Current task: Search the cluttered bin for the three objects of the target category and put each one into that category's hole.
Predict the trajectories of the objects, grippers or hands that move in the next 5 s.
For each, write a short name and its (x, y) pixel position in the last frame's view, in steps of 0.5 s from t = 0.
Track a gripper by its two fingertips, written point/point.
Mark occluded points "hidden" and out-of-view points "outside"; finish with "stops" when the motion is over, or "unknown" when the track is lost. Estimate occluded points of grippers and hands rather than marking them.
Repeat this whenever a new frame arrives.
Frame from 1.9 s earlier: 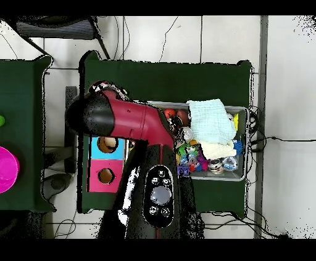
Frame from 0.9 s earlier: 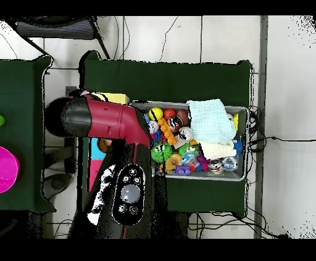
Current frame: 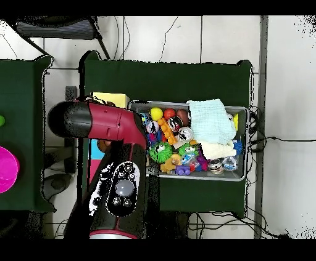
gripper: (103, 107)/(103, 107) (109, 109)/(109, 109) (113, 112)/(113, 112) (109, 109)/(118, 116) (112, 106)/(120, 113) (108, 99)/(117, 107) (111, 102)/(111, 102) (120, 104)/(120, 104) (120, 108)/(120, 108) (115, 108)/(115, 108) (112, 103)/(112, 103)

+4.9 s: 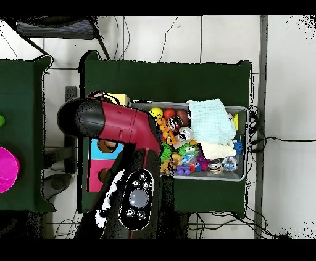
gripper: (112, 103)/(112, 103) (110, 103)/(110, 103) (106, 106)/(106, 106) (104, 112)/(104, 112) (109, 116)/(109, 116) (109, 114)/(109, 114) (109, 107)/(109, 107) (111, 106)/(111, 106) (109, 106)/(109, 106) (105, 109)/(105, 109) (99, 105)/(99, 105)

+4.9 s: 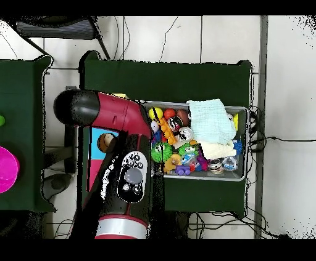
gripper: (100, 106)/(100, 106) (100, 100)/(100, 100) (110, 99)/(110, 99) (113, 100)/(113, 100) (114, 102)/(114, 102) (117, 104)/(117, 104) (117, 104)/(117, 104) (116, 104)/(116, 104) (111, 102)/(111, 102) stops

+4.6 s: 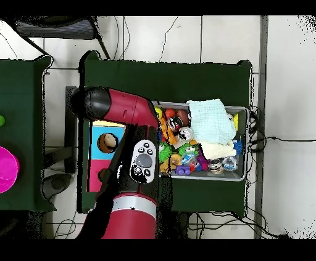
gripper: (109, 103)/(109, 103) (110, 104)/(110, 104) (111, 104)/(111, 104) (110, 104)/(110, 104) (111, 107)/(111, 107) (113, 112)/(113, 112) (114, 115)/(114, 115) (113, 114)/(113, 114) (110, 102)/(110, 102) (123, 84)/(123, 84) (150, 69)/(150, 69)

